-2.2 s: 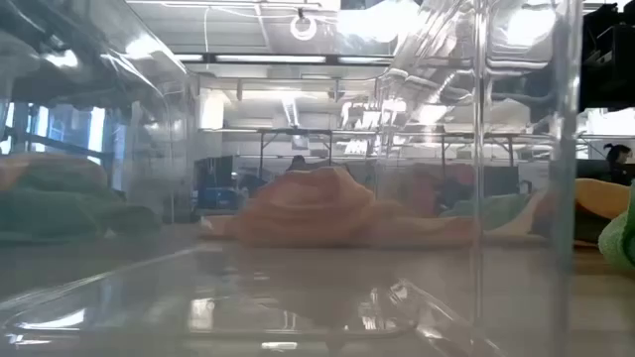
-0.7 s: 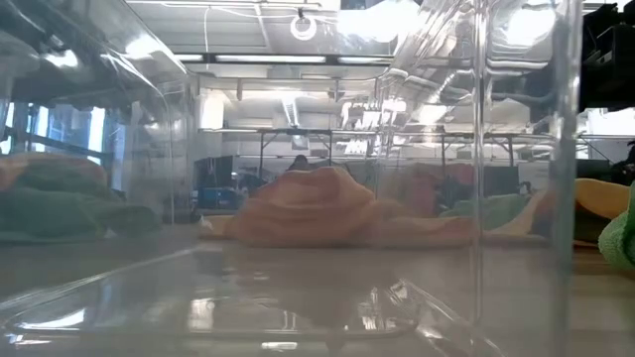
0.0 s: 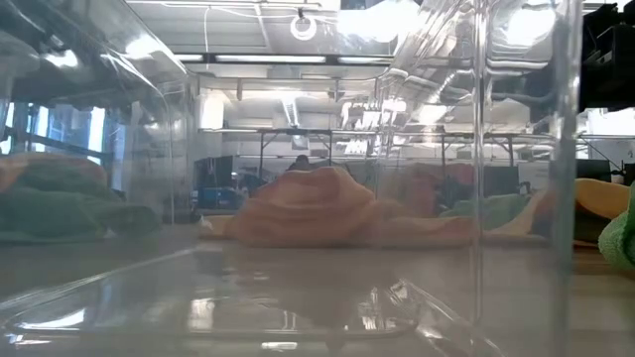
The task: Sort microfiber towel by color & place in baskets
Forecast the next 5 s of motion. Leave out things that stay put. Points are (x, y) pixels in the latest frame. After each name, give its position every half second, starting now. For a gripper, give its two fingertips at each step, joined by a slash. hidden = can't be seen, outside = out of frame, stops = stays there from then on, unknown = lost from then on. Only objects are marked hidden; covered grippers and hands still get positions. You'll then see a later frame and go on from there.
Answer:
left gripper: (137, 102)/(147, 102) (130, 96)/(140, 96) (125, 76)/(135, 77) (158, 50)/(212, 47) (197, 43)/(259, 46) (234, 39)/(293, 52) (273, 116)/(292, 130) (286, 178)/(297, 178) (289, 130)/(297, 130) (292, 117)/(298, 117) (287, 171)/(297, 171)

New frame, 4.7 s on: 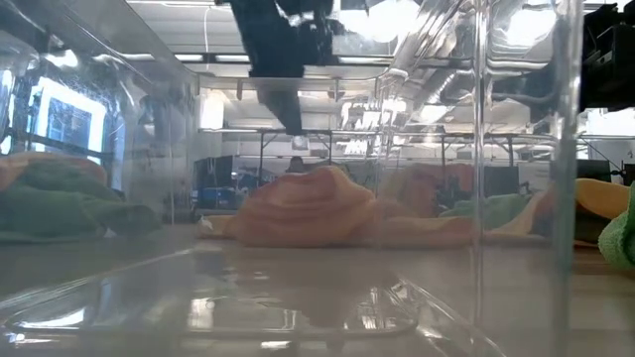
orange microfiber towel: (306, 205) (306, 209) (302, 182) (298, 155) (297, 114) (299, 53) (286, 20) hidden hidden (291, 105) (235, 154)
left gripper: (292, 133)/(300, 134) (284, 196)/(296, 196) (278, 128)/(288, 127) (272, 59)/(280, 58) (268, 18)/(275, 16) outside outside outside outside outside outside

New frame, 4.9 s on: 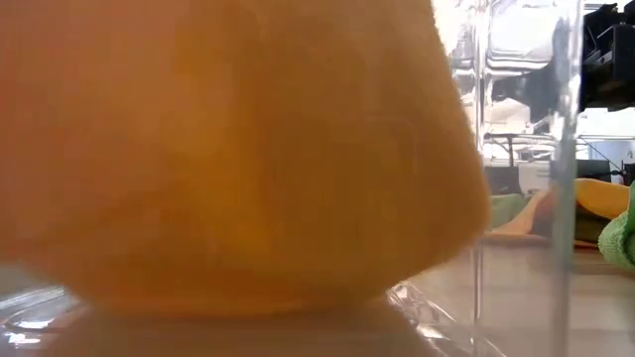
orange microfiber towel: (233, 149) (243, 174) stops
right gripper: (493, 91)/(497, 87) (493, 91)/(497, 87) (493, 91)/(497, 87) (493, 91)/(497, 87) (493, 91)/(497, 87) (493, 91)/(497, 87) (493, 91)/(497, 87) (491, 78)/(497, 74) (493, 85)/(502, 81) (502, 156)/(514, 153) (506, 192)/(522, 190)

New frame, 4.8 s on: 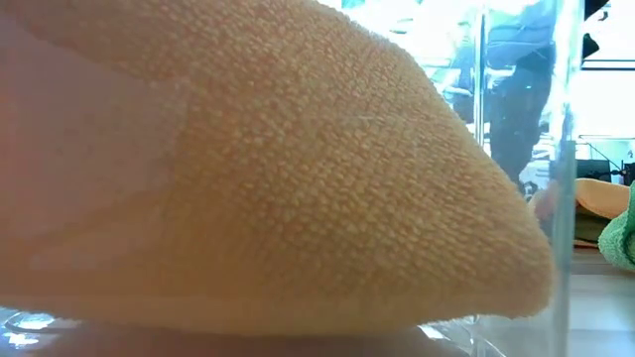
orange microfiber towel: (240, 177) (240, 177) (240, 177) (240, 177) (240, 177) (240, 177) (240, 177) (240, 177) (240, 177) (241, 177) (246, 189)
orange microfiber towel: (570, 212) (565, 204) (561, 195) (556, 180) (547, 145) (539, 120) (504, 70) (435, 44) (366, 17) (368, 26) (397, 53)
right gripper: (508, 200)/(524, 198) (504, 178)/(518, 176) (499, 156)/(513, 154) (500, 120)/(512, 118) (517, 41)/(527, 39) (514, 26)/(524, 24) outside outside outside outside outside

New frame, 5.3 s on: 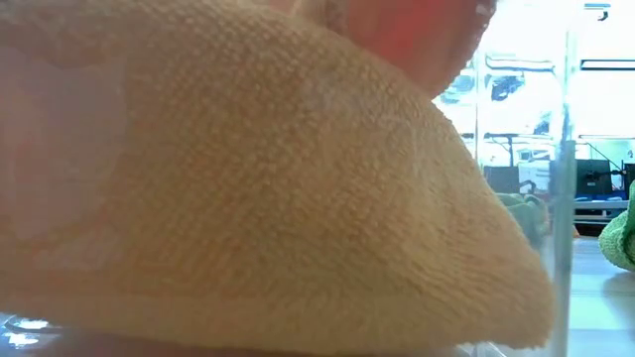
orange microfiber towel: (382, 58) (369, 64) stops
right gripper: outside (253, 45)/(283, 45) outside outside (491, 48)/(498, 42) (492, 67)/(498, 81) (490, 75)/(496, 94) (488, 79)/(495, 96) (490, 82)/(495, 96) (491, 92)/(495, 100) (491, 96)/(495, 103)

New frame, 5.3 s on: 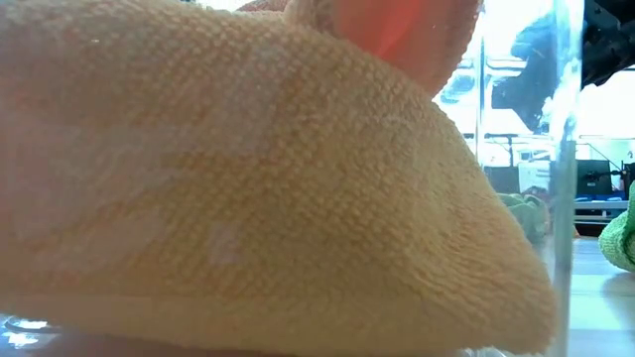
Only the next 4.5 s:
right gripper: (491, 98)/(495, 105) (491, 100)/(495, 107) (491, 101)/(495, 108) (491, 101)/(495, 108) (491, 104)/(495, 111) (490, 107)/(494, 113) (489, 112)/(493, 118) (487, 133)/(492, 132) stops

